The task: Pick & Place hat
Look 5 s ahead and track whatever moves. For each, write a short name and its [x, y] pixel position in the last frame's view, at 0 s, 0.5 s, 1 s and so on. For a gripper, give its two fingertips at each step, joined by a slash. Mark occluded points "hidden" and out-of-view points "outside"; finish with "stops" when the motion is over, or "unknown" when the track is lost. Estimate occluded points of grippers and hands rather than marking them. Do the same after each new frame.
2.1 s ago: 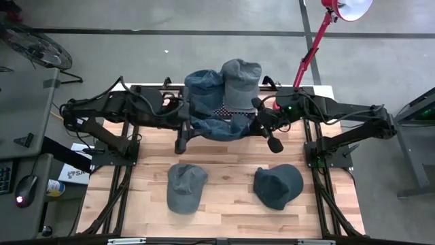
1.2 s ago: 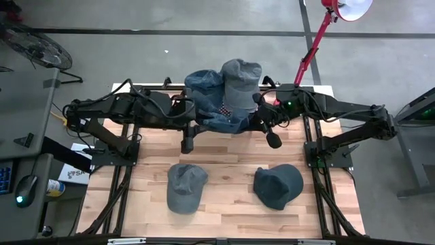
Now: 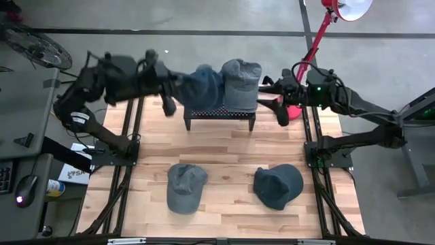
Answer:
robot's left gripper: [190, 77]/[191, 79] [193, 61]/[193, 63] [198, 69]/[198, 70] [204, 69]/[204, 69] [206, 67]/[206, 68] [206, 64]/[207, 65] [203, 57]/[209, 64] [197, 42]/[204, 51] [197, 51]/[202, 59] [192, 58]/[196, 65] [198, 78]/[202, 85]
robot's right gripper: [256, 101]/[257, 91] [259, 90]/[263, 82] [263, 83]/[269, 76] [273, 66]/[281, 59] [282, 52]/[290, 46] [283, 51]/[290, 45] [282, 52]/[290, 45] [280, 56]/[287, 49] [283, 54]/[290, 48] [275, 61]/[281, 56] [270, 71]/[273, 64]

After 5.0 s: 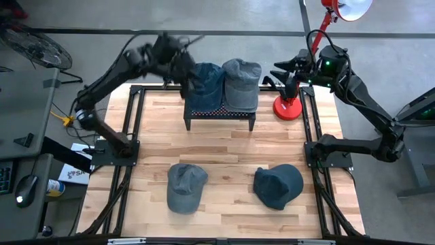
robot's left gripper: [198, 78]/[202, 85] [195, 114]/[201, 120] [192, 132]/[197, 140] [171, 160]/[175, 170] [168, 185]/[170, 194] [164, 187]/[166, 196] [169, 170]/[174, 177] [171, 173]/[178, 177] [170, 175]/[178, 178] [172, 179]/[178, 181] [176, 180]/[176, 180]
robot's right gripper: [270, 71]/[273, 64] [273, 111]/[273, 104] [283, 140]/[282, 133] [276, 147]/[277, 140] [263, 155]/[264, 148] [256, 162]/[258, 155] stops

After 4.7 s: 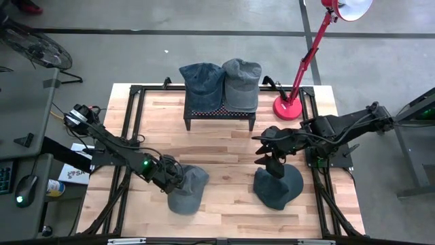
grey cap: [187, 189] [192, 189] [203, 163] [208, 145] [215, 137] [217, 133] [229, 127] [244, 116] [243, 103] [237, 101] [233, 105]
robot's left gripper: [173, 180]/[176, 181] [182, 178]/[182, 178] [200, 163]/[200, 163] [202, 145]/[202, 145] [209, 133]/[209, 133] [213, 128]/[213, 128] [215, 121]/[216, 123] [214, 89]/[219, 96] [223, 59]/[225, 67] [224, 67]/[222, 74] [226, 73]/[223, 80]
robot's right gripper: [255, 163]/[256, 155] [254, 163]/[255, 155] [248, 163]/[248, 155] [241, 156]/[240, 147] [233, 146]/[234, 136] [234, 141]/[234, 137] [242, 125]/[242, 124] [253, 110]/[253, 109] [246, 94]/[246, 93] [238, 94]/[237, 93] [236, 99]/[235, 98]

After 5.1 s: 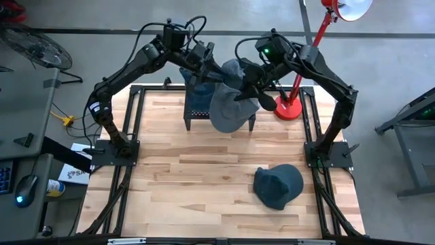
grey cap: [232, 106] [233, 105] [234, 104] [235, 100] [236, 92] [237, 84] [237, 79] [234, 80] [233, 82] [233, 84] [230, 88]
robot's left gripper: [226, 75]/[223, 81] [226, 86]/[223, 92] [225, 89]/[223, 92] [225, 88]/[225, 88] [228, 79]/[228, 79] [232, 63]/[232, 63] [233, 63]/[233, 63] [232, 65]/[232, 65] [232, 67]/[232, 67] stops
robot's right gripper: [235, 99]/[234, 98] [233, 98]/[233, 98] [233, 94]/[233, 93] [233, 90]/[232, 86] [248, 73]/[249, 64] [247, 63]/[251, 47] [241, 64]/[245, 47] [241, 60]/[243, 52] [241, 60]/[243, 51] [239, 59]/[239, 57] [238, 67]/[239, 54]

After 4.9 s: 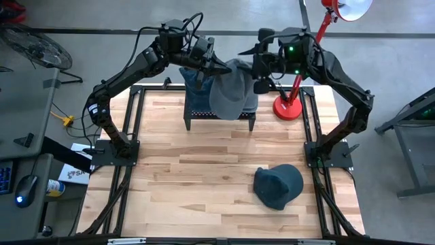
grey cap: [230, 88] [229, 88] [229, 87] [229, 85] [230, 84] [228, 83] [244, 83] stops
robot's left gripper: [231, 70]/[231, 70] [231, 70]/[231, 70] [231, 71]/[231, 71] [231, 71]/[231, 71] [231, 70]/[231, 70] [233, 61]/[232, 68] [224, 40]/[227, 53] [210, 27]/[218, 37] [208, 24]/[216, 34] stops
robot's right gripper: [237, 67]/[238, 56] [239, 66]/[240, 55] [234, 66]/[234, 60] [234, 62]/[234, 61] [236, 61]/[236, 60] [240, 62]/[240, 62] [254, 59]/[254, 59] [256, 61]/[256, 61] [251, 61]/[251, 61] [247, 61]/[247, 61] [243, 60]/[243, 60]

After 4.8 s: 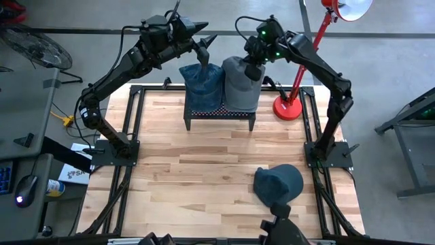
dark teal cap: [278, 186] [278, 186] [278, 186] [278, 186] [278, 186] [278, 186] [278, 186] [278, 186] [278, 186] [278, 186] [269, 179]
robot's left gripper: [208, 23]/[217, 33] [208, 23]/[217, 33] [209, 24]/[217, 34] [209, 25]/[217, 35] [212, 30]/[219, 39] [222, 69]/[227, 80] [217, 125]/[220, 137] [218, 160]/[221, 172] [213, 164]/[218, 176] stops
robot's right gripper: [244, 60]/[244, 60] [242, 62]/[242, 62] [242, 61]/[243, 58] [243, 62]/[247, 53] [255, 58]/[259, 47] [271, 99]/[271, 88] [278, 154]/[280, 145] [283, 183]/[287, 175] [277, 185]/[282, 178] [279, 182]/[281, 179] [275, 179]/[275, 179]

